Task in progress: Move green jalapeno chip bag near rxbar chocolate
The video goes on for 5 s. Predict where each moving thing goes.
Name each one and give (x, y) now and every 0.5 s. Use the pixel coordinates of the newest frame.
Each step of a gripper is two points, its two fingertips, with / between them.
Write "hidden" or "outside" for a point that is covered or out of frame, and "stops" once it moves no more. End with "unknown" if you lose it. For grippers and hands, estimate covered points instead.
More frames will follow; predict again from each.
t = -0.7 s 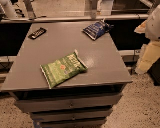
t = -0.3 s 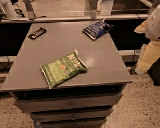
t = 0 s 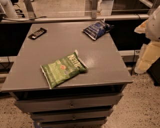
green jalapeno chip bag: (64, 70) (64, 70) (64, 70) (64, 70) (64, 70) (64, 69) (66, 66) (67, 63) (71, 58) (74, 51) (72, 45)
robot gripper with yellow fingers: (138, 72)/(135, 31) (117, 70)/(120, 35) (98, 70)/(105, 40) (82, 71)/(92, 46) (75, 74)/(85, 51) (72, 74)/(82, 54) (73, 68)/(80, 54) (74, 62)/(78, 55) (78, 54)/(81, 49) (81, 46)/(83, 41) (78, 40)/(80, 36)

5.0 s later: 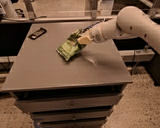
green jalapeno chip bag: (72, 45) (69, 32) (66, 24) (63, 21) (60, 22) (57, 22) (54, 22) (52, 23) (50, 25) (50, 26) (51, 26)
black chocolate rxbar: (38, 33) (38, 33) (38, 33) (38, 33) (38, 33) (38, 33) (38, 33) (36, 34) (34, 34) (32, 35) (32, 35)
robot gripper with yellow fingers: (78, 40)/(80, 36) (73, 26)/(75, 22) (69, 18)/(71, 14) (65, 15)/(67, 12) (61, 16)/(63, 13) (58, 16)/(60, 13) (55, 16)/(57, 13) (52, 19)/(56, 15) (49, 22)/(54, 17) (47, 26)/(54, 18) (46, 31)/(57, 18)

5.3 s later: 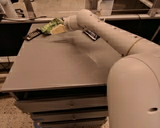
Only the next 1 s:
robot gripper with yellow fingers: (51, 33)/(62, 19) (61, 38)/(75, 21) (72, 41)/(84, 21)

